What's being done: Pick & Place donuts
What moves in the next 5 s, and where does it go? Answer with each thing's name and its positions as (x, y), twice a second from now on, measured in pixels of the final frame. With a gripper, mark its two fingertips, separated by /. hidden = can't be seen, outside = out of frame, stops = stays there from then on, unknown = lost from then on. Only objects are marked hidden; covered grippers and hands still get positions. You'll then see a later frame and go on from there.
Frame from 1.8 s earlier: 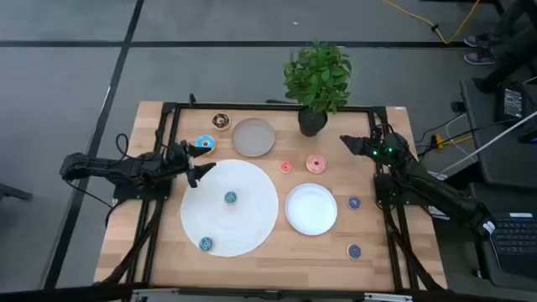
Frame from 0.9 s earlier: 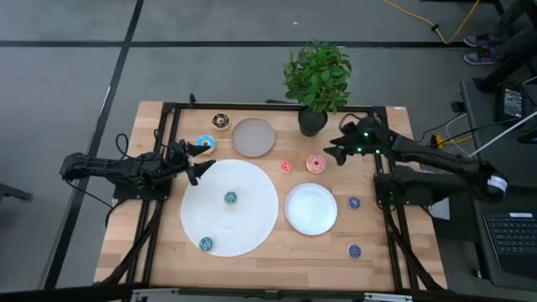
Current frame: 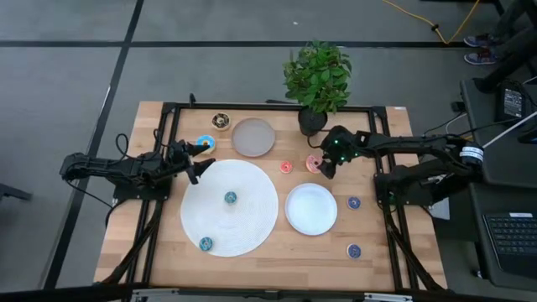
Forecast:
pink frosted donut: (315, 164) (315, 164) (315, 164) (315, 164) (311, 163) (309, 178) (312, 194) (315, 200) stops
robot's left gripper: (211, 147)/(216, 159) (210, 146)/(215, 158) (210, 146)/(215, 158) (210, 145)/(215, 158) (210, 145)/(215, 158) (210, 145)/(215, 158) (210, 145)/(215, 157) (209, 145)/(215, 157) (209, 145)/(215, 156) (206, 141)/(213, 150) (202, 139)/(210, 145)
robot's right gripper: (317, 168)/(323, 158) (319, 164)/(325, 155) (315, 164)/(322, 155) (316, 163)/(322, 157) (310, 159)/(313, 155) (308, 177)/(309, 172) (313, 196)/(314, 191) (315, 197)/(315, 191) (315, 199)/(316, 190) (311, 196)/(311, 184) (304, 185)/(306, 173)

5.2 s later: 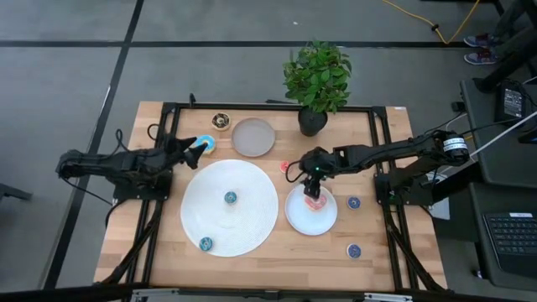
robot's left gripper: (197, 138)/(207, 145) (191, 149)/(204, 152) (190, 147)/(205, 149) (188, 141)/(203, 144) (191, 140)/(205, 145) (193, 142)/(207, 148) (190, 140)/(205, 145) (192, 139)/(207, 144) (195, 139)/(209, 144) (196, 144)/(208, 148) (200, 143)/(208, 146)
robot's right gripper: (300, 182)/(304, 171) (291, 175)/(296, 164) (287, 172)/(292, 161) stops

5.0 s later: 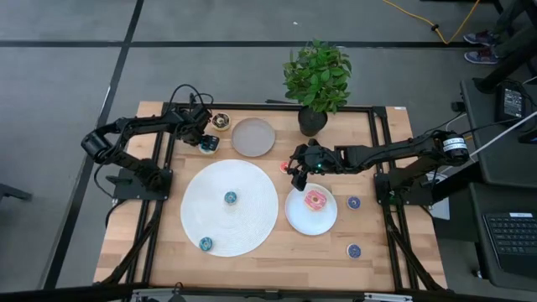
blue frosted donut: (208, 144) (212, 145) (221, 148) (236, 154) (253, 160) (274, 175) (291, 189) (295, 195) (298, 197) stops
robot's left gripper: (200, 143)/(208, 146) (206, 144)/(211, 145) (216, 147)/(221, 148) (233, 152)/(237, 154) (250, 157)/(254, 160) (273, 168)/(276, 172) (292, 185)/(294, 191) (294, 189)/(297, 194) stops
robot's right gripper: (285, 169)/(291, 158) (285, 169)/(291, 158) (283, 166)/(289, 155) (285, 158)/(290, 149) (286, 158)/(291, 149) (294, 150)/(298, 140) (295, 159)/(299, 148) (297, 165)/(300, 154) stops

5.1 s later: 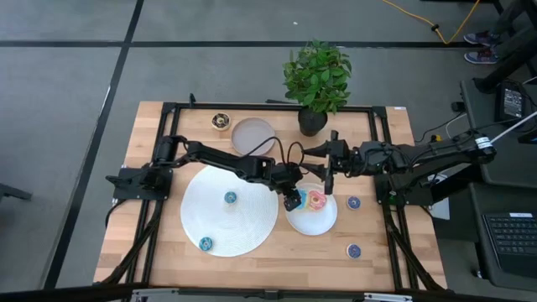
robot's left gripper: (296, 188)/(300, 196) (288, 177)/(293, 185) (271, 168)/(276, 178) (268, 170)/(273, 180) stops
robot's right gripper: (299, 165)/(302, 153) (303, 170)/(304, 158) (311, 188)/(312, 178) (324, 212)/(326, 203) (343, 240)/(346, 228) (351, 256)/(357, 241) (351, 260)/(357, 246) stops

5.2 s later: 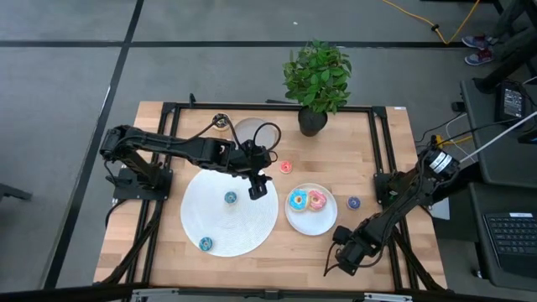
robot's left gripper: (267, 167)/(271, 178) (268, 167)/(271, 178) (267, 167)/(270, 178) (267, 166)/(270, 176) (258, 160)/(260, 172) (258, 163)/(257, 176) (268, 173)/(265, 186) (271, 182)/(265, 194) (276, 183)/(271, 195) (281, 185)/(275, 196) (284, 184)/(279, 195)
robot's right gripper: (349, 261)/(357, 248) (349, 261)/(356, 248) (343, 260)/(348, 251) (334, 256)/(338, 248) (306, 231)/(310, 222) (284, 210)/(287, 201) (283, 208)/(284, 199) (280, 203)/(280, 195) (280, 200)/(280, 192) stops

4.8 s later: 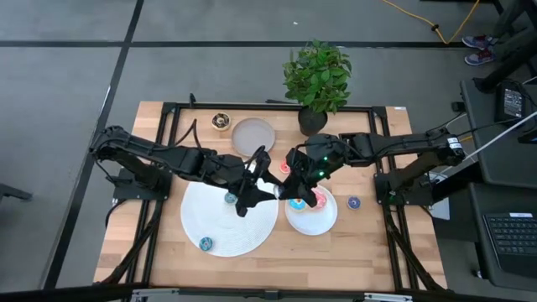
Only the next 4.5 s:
small cup with dark blue lid: (279, 191) (278, 191) (277, 190) (265, 166) (256, 130) hidden hidden hidden hidden (253, 128)
robot's left gripper: (283, 185)/(277, 197) (283, 185)/(280, 191) (278, 184)/(276, 188) (263, 160)/(263, 164) (251, 128)/(252, 131) (249, 118)/(250, 121) (249, 129)/(250, 132) (255, 124)/(257, 130) (254, 130)/(257, 136) (259, 121)/(263, 127)
robot's right gripper: (279, 198)/(279, 191) (278, 197)/(277, 189) (280, 199)/(280, 188) (287, 198)/(289, 184) (285, 199)/(290, 183) (288, 198)/(294, 182) stops

